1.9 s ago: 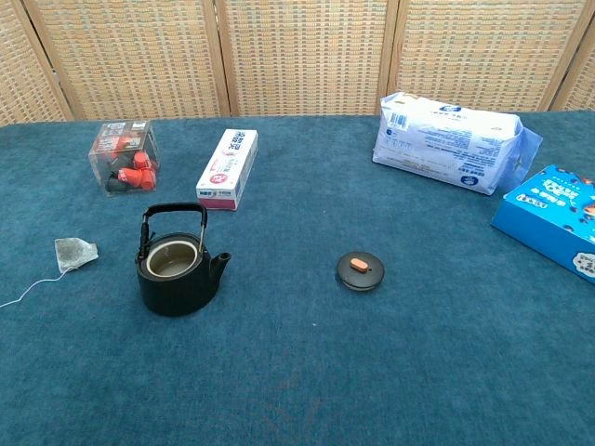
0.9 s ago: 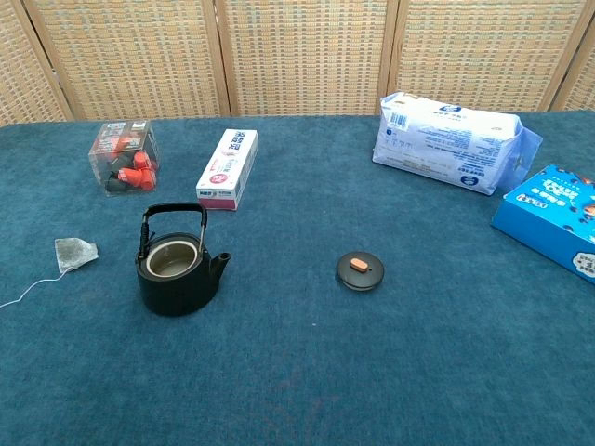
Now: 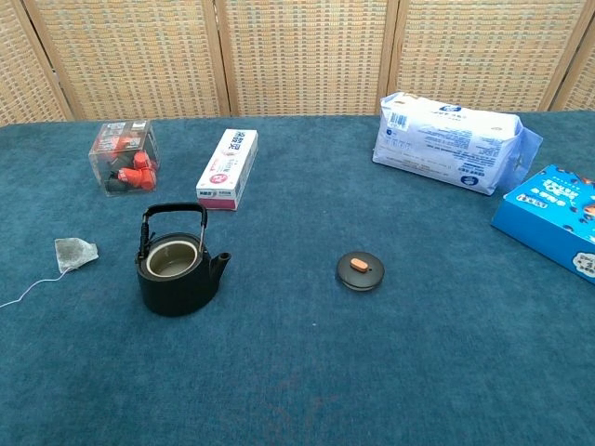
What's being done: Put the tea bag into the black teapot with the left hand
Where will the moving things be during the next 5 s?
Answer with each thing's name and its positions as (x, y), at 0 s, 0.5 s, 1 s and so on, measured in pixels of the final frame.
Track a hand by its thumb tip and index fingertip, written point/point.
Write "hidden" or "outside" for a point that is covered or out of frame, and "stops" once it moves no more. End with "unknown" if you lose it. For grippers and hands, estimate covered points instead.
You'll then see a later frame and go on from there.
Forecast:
left robot hand: outside outside outside outside outside outside (0, 308)/(0, 299) (0, 308)/(0, 301) (0, 308)/(0, 300) (0, 303)/(0, 295) (0, 274)/(1, 268)

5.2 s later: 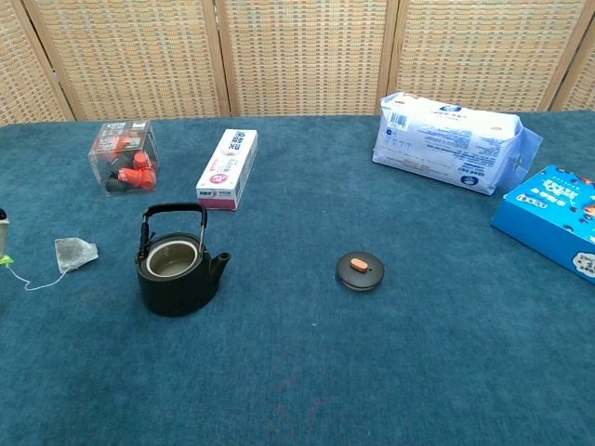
white tea bag: (74, 254) (70, 242) (81, 287) (129, 225) (160, 249) (166, 242) (164, 251) stops
left robot hand: (0, 263)/(1, 256) (0, 193)/(0, 185) (17, 151)/(13, 143) (68, 126)/(64, 119) (104, 110)/(100, 102) (108, 132)/(105, 125) (90, 168)/(87, 161) (46, 221)/(46, 214) (17, 255)/(17, 246) (0, 277)/(0, 264) (0, 274)/(36, 228)

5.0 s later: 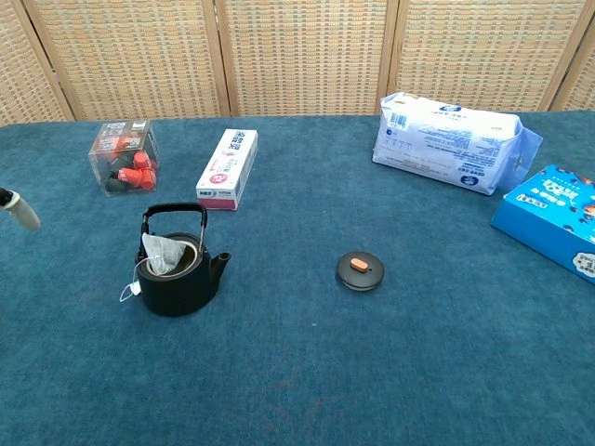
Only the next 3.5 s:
white tea bag: (163, 254) (163, 254) (163, 254) (165, 255) (169, 262) stops
left robot hand: (0, 274)/(36, 228) (7, 249)/(66, 216) (38, 247)/(116, 227) (78, 258)/(152, 246) (99, 267)/(170, 258) (115, 267)/(179, 256) (65, 222)/(140, 201) outside

